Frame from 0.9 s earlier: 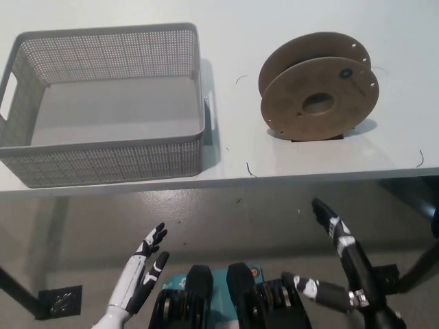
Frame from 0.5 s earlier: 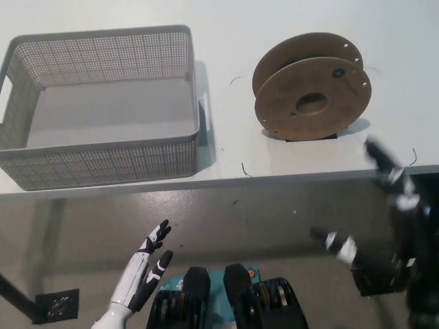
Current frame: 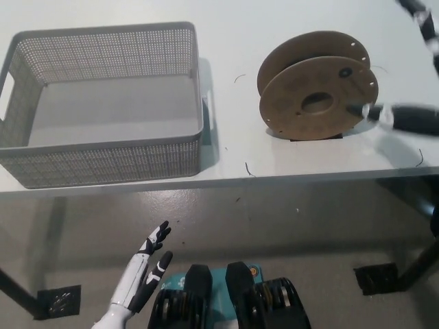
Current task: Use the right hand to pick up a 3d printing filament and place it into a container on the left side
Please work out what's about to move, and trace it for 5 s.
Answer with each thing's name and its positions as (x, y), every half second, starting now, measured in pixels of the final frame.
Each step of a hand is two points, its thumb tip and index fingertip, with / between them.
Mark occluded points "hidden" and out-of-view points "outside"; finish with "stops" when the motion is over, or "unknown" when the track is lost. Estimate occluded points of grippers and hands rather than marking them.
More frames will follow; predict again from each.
brown cardboard filament spool: (318, 86) (318, 86) (318, 86) (318, 86) (318, 86) (317, 86) (311, 84) (310, 79) (327, 82) (329, 97) (332, 48)
left robot hand: (169, 252)/(167, 222) (169, 258)/(166, 227) (167, 266)/(164, 235) (165, 266)/(163, 235) (164, 268)/(161, 237) (163, 268)/(161, 238) (164, 267)/(161, 236) (162, 264)/(160, 232) stops
right robot hand: (347, 108)/(390, 0) (332, 36)/(368, 0) (307, 44)/(322, 0) (312, 43)/(314, 0) (328, 66)/(315, 18) (332, 87)/(310, 32) (305, 85)/(293, 33) (291, 58)/(303, 17) (329, 53)/(358, 31) (354, 71)/(357, 99) (364, 27)/(348, 52)

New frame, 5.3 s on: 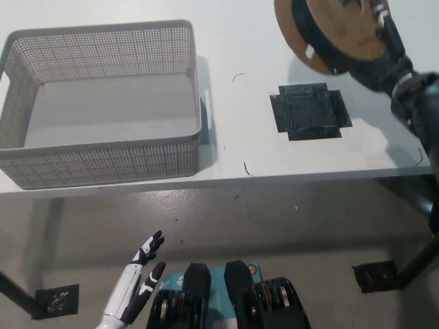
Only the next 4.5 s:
brown cardboard filament spool: (334, 19) (276, 1) (166, 8) (118, 33) (71, 87) (69, 113) (78, 119) stops
left robot hand: (162, 263)/(160, 232) (164, 264)/(162, 232) (167, 266)/(165, 234) (168, 264)/(166, 232) (170, 263)/(169, 230) (172, 262)/(170, 228) (172, 261)/(171, 228) (172, 262)/(171, 230) stops
right robot hand: (370, 0)/(343, 24) (300, 0)/(279, 1) (192, 0)/(182, 8) (146, 0)/(150, 15) (122, 0)/(146, 5) outside outside (309, 38)/(337, 8) (305, 135)/(333, 68) (302, 208)/(337, 126)

